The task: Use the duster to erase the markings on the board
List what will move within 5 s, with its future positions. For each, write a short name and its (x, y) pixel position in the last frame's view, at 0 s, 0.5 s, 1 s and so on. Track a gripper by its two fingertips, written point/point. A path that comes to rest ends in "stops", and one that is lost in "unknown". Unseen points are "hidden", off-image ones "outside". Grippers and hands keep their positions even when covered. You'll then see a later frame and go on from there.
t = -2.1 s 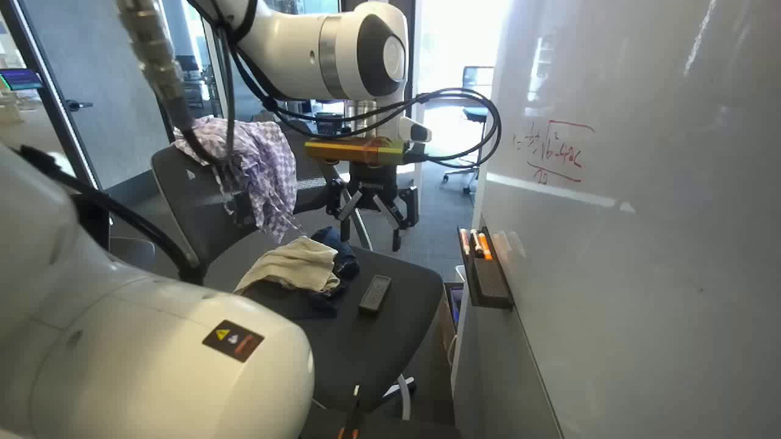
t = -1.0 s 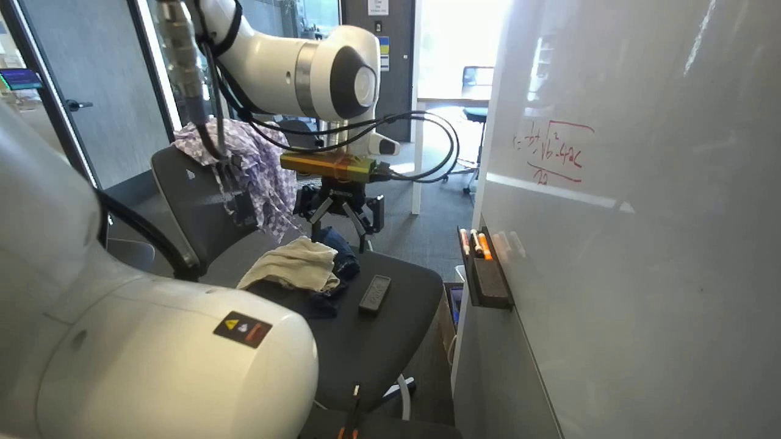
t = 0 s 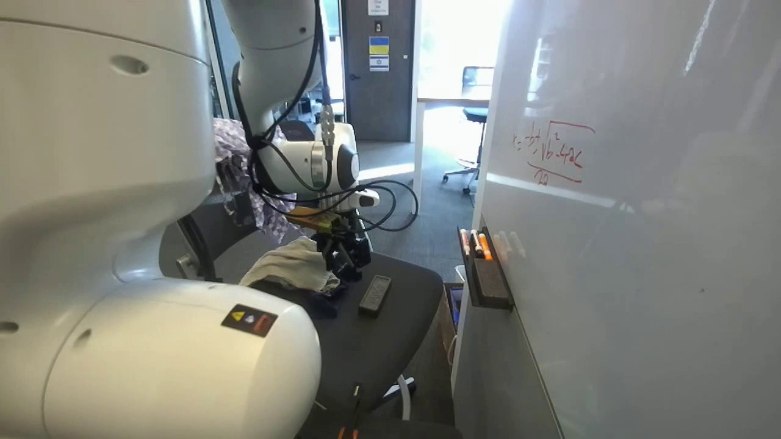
dark rectangular whiteboard duster: (375, 294) (375, 294) (375, 294) (372, 295) (365, 296) (365, 296) (365, 295) (368, 292) (372, 289) (405, 273) (422, 235)
gripper: (357, 280)/(331, 271) (377, 295)/(351, 289) (388, 303)/(361, 299) (385, 298)/(362, 297) (375, 298)/(343, 298) (383, 301)/(351, 301) (386, 299)/(354, 300) (377, 300)/(355, 301) (378, 296)/(358, 297) (422, 278)/(400, 281) (443, 238)/(420, 248)

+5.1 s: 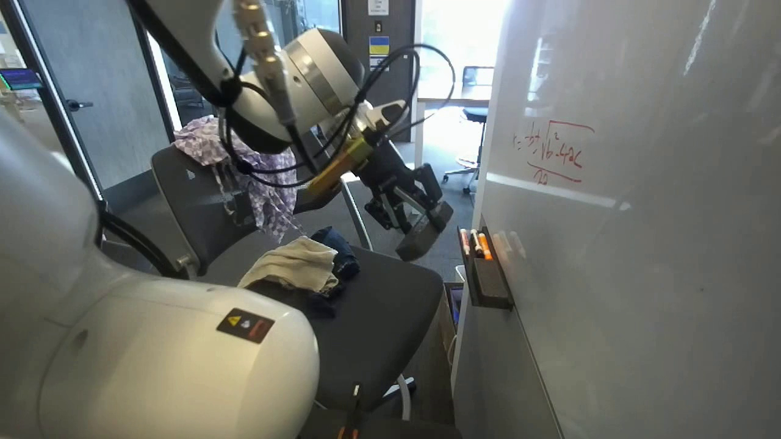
dark rectangular whiteboard duster: (425, 230) (432, 177) (477, 156) (523, 153) (554, 149) (559, 132) (523, 160) (522, 186) (540, 182) (549, 163) (555, 137)
gripper: (442, 229)/(420, 241) (445, 162)/(428, 184) (485, 143)/(474, 174) (555, 129)/(543, 162) (563, 131)/(549, 163) (569, 109)/(554, 143) (517, 147)/(505, 176) (530, 172)/(523, 199) (549, 170)/(544, 195) (556, 149)/(551, 174) (564, 118)/(556, 148)

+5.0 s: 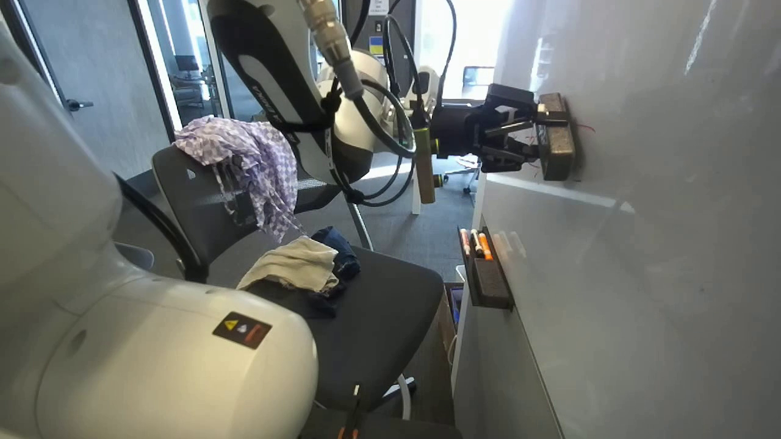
dark rectangular whiteboard duster: (555, 137) (546, 148) (539, 149) (533, 149) (529, 140) (527, 134) (521, 158) (523, 154) (527, 154) (515, 177) (509, 178)
gripper: (564, 118)/(556, 148) (555, 131)/(547, 160) (527, 160)/(518, 182) (527, 156)/(517, 177) (540, 118)/(531, 141) (532, 119)/(526, 142) (524, 153)/(518, 173) (529, 140)/(524, 158) (537, 145)/(532, 165) (524, 182)/(518, 200) (507, 156)/(500, 172)

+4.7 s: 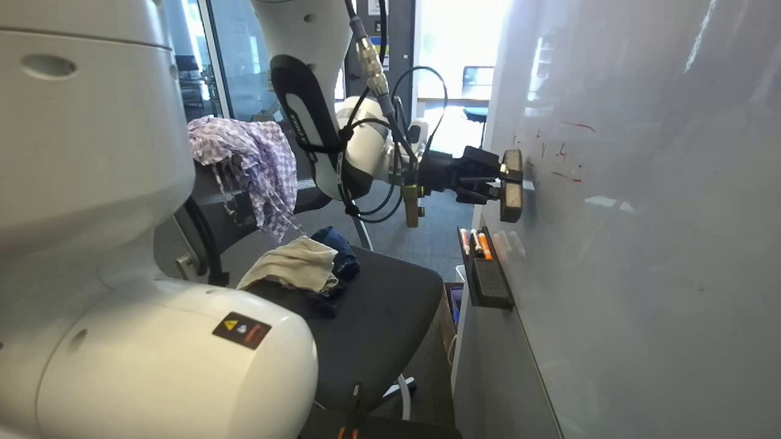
dark rectangular whiteboard duster: (511, 185) (508, 175) (505, 164) (503, 159) (499, 159) (497, 159) (490, 166) (477, 187) (465, 217) (448, 231) (408, 230)
gripper: (520, 177)/(513, 194) (501, 149)/(495, 165) (508, 151)/(506, 167) (509, 153)/(507, 168) (504, 152)/(502, 167) (504, 152)/(502, 168) (500, 158)/(498, 174) (483, 172)/(475, 186) (476, 216)/(462, 228) (469, 228)/(450, 241) (422, 225)/(401, 237)

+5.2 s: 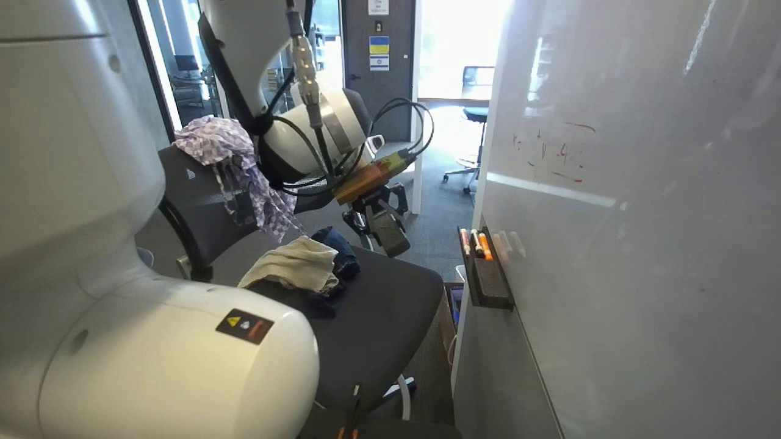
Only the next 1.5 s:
dark rectangular whiteboard duster: (387, 232) (368, 259) (364, 290) (372, 293)
gripper: (402, 232)/(382, 243) (376, 262)/(358, 273) (369, 275)/(349, 287) (376, 268)/(347, 281)

